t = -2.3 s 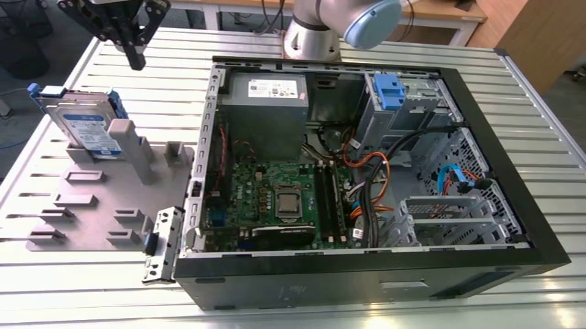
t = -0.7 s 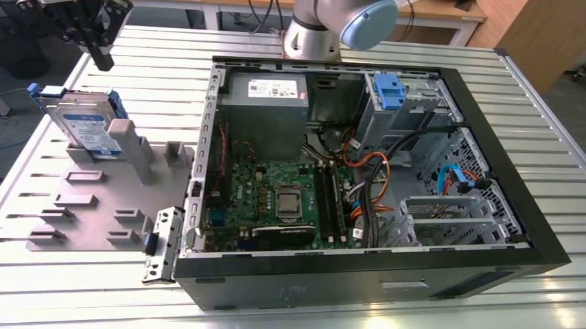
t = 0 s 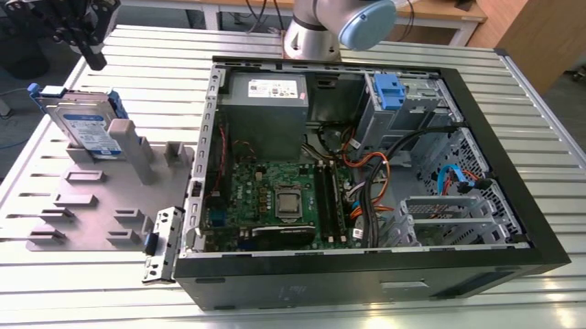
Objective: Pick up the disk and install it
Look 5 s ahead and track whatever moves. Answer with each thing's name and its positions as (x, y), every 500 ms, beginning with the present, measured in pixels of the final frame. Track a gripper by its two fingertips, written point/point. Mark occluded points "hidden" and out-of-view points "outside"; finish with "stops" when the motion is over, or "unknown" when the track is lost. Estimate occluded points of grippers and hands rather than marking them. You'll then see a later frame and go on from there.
black robot gripper: (95, 69)/(103, 67) (91, 69)/(99, 67) (89, 69)/(96, 66) (89, 67)/(97, 65) (90, 66)/(97, 63) (88, 65)/(96, 62) (85, 65)/(93, 62) (80, 65)/(87, 62) (73, 66)/(80, 63) (66, 67)/(72, 63) (63, 68)/(69, 64)

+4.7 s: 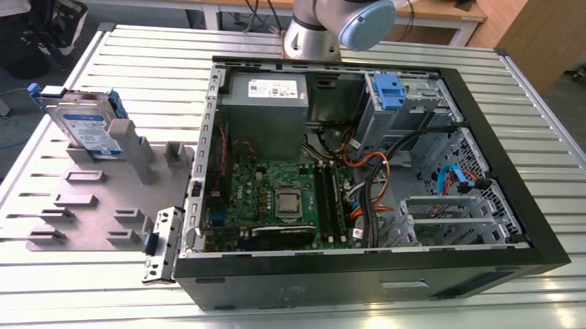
black robot gripper: (65, 67)/(71, 63) (62, 69)/(68, 65) (59, 74)/(64, 70) (57, 78)/(62, 74) (56, 81)/(61, 77) (56, 84)/(61, 80) (55, 87)/(60, 83) stops

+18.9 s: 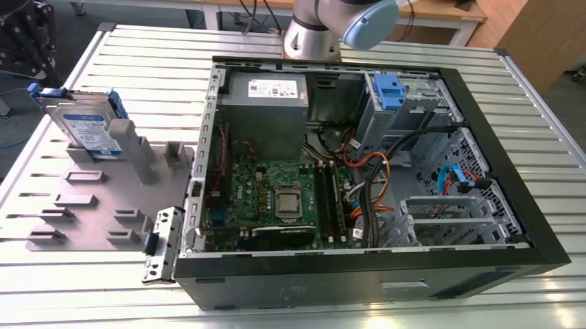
black robot gripper: (57, 89)/(52, 86) (56, 89)/(52, 86) (56, 89)/(53, 86) (56, 90)/(53, 86) (55, 90)/(53, 86) (55, 91)/(53, 86) (54, 91)/(54, 86) (49, 96)/(57, 83) (47, 98)/(58, 82) (48, 99)/(58, 82) (48, 103)/(57, 87)

